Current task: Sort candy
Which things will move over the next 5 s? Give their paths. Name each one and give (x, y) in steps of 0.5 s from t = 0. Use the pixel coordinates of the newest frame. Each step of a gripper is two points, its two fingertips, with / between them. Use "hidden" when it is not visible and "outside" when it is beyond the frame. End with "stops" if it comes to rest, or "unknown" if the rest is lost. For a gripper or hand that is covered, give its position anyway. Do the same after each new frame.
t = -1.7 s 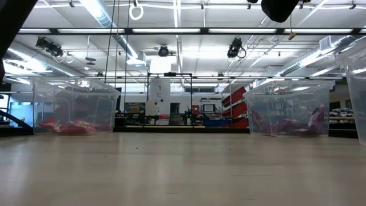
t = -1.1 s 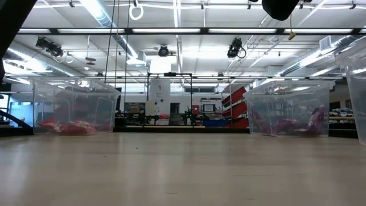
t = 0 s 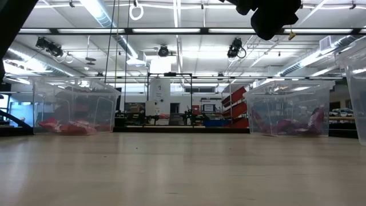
robot's left gripper: (282, 3)/(294, 17) (276, 10)/(287, 25) (277, 11)/(287, 27) outside outside outside/(129, 0) (96, 38)/(97, 42) (86, 53)/(86, 53) (93, 56)/(93, 56) (92, 73)/(92, 73) (97, 85)/(97, 85)
robot's right gripper: outside outside outside outside outside outside (210, 21)/(210, 21) (244, 45)/(244, 45) (230, 39)/(230, 39) (228, 38)/(228, 38) (228, 37)/(228, 37)

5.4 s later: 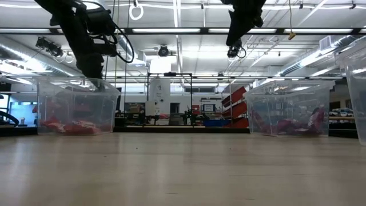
clear bin with red candy: (77, 106) (81, 105) (83, 105) (87, 104) (91, 103) stops
clear bin with purple candy: (288, 108) (288, 108) (288, 108) (288, 108) (288, 108) (288, 108) (288, 108) (288, 108) (288, 108) (284, 108) (274, 107)
robot's left gripper: (103, 91)/(103, 91) (109, 89)/(109, 89) (112, 87)/(112, 87) (117, 83)/(117, 83) (116, 78)/(116, 78) (114, 72)/(114, 72) (130, 52)/(130, 52) (135, 48)/(135, 48) (135, 47)/(135, 47) (128, 37)/(128, 37) (122, 31)/(122, 31)
robot's right gripper: (228, 44)/(228, 44) (228, 46)/(228, 46) (228, 46)/(228, 46) (228, 46)/(228, 46) (228, 46)/(228, 46) (227, 45)/(227, 45) (233, 39)/(233, 39) (269, 47)/(269, 47) (269, 74)/(269, 74) (261, 93)/(261, 93) (240, 89)/(240, 89)

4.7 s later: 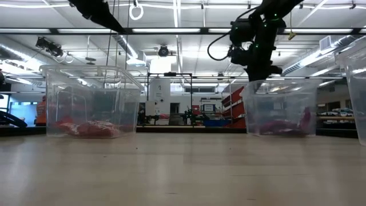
clear bin with purple candy: (281, 108) (269, 107) (264, 106) (256, 104) (253, 103) (253, 102) (247, 102) (229, 102) (212, 103) (198, 103) (184, 103)
robot's left gripper: (124, 33)/(124, 33) (122, 31)/(122, 31) (122, 32)/(122, 32) (122, 32)/(122, 32) (122, 32)/(122, 32) (120, 34)/(120, 34) (119, 35)/(119, 35) (116, 38)/(116, 38) (114, 40)/(114, 40) (112, 43)/(112, 43) (102, 47)/(102, 47)
robot's right gripper: (252, 93)/(252, 93) (238, 88)/(238, 88) (233, 84)/(233, 84) (226, 71)/(226, 71) (227, 52)/(227, 52) (281, 61)/(281, 61) (290, 85)/(290, 85) (265, 87)/(265, 87) (250, 95)/(250, 95) (232, 98)/(232, 98) (218, 96)/(218, 96)

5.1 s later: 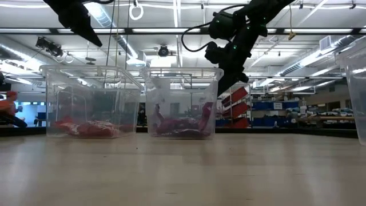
clear bin with purple candy: (181, 103) (174, 103) (170, 103) stops
clear bin with gold candy: (359, 92) (359, 92) (359, 92) (359, 92) (359, 92) (359, 92) (359, 92) (359, 92) (357, 92) (349, 94) (340, 96)
robot's left gripper: (101, 46)/(101, 46) (101, 45)/(101, 45) (101, 45)/(101, 45) (103, 49)/(103, 49) (103, 48)/(103, 48) (112, 40)/(112, 40) stops
robot's right gripper: (216, 95)/(216, 95) (210, 91)/(210, 91) (207, 89)/(207, 89) (206, 89)/(206, 89) (225, 84)/(225, 84) (316, 49)/(316, 49) outside outside outside (340, 74)/(340, 74) (296, 82)/(296, 82)

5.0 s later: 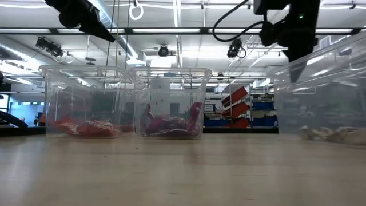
clear bin with gold candy: (340, 96) (311, 98) (304, 100) (294, 99) (284, 98) (279, 98) (278, 98) (278, 98) (268, 100) (256, 104) (255, 104)
robot's right gripper: (296, 82)/(296, 82) (264, 84)/(264, 84) (264, 77)/(264, 77) (315, 72)/(315, 72) (303, 92)/(303, 92) (336, 80)/(336, 80) (307, 50)/(307, 50) (311, 57)/(311, 57) (289, 71)/(289, 71) (266, 76)/(266, 76) (300, 51)/(300, 51)

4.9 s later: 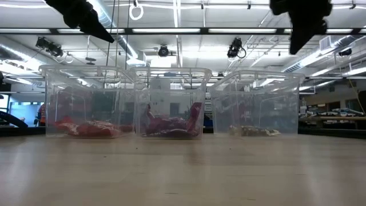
clear bin with gold candy: (255, 104) (255, 104) (255, 104) (255, 104) (257, 104) (256, 104) (254, 104) (253, 104) (251, 104) (249, 104) (248, 104)
robot's right gripper: (288, 55)/(288, 55) (308, 61)/(308, 61) (286, 75)/(286, 75) (256, 69)/(256, 69) (245, 85)/(245, 85) (229, 77)/(229, 77) (236, 54)/(236, 54) (299, 58)/(299, 58) (292, 79)/(292, 79) (281, 83)/(281, 83) (284, 69)/(284, 69)

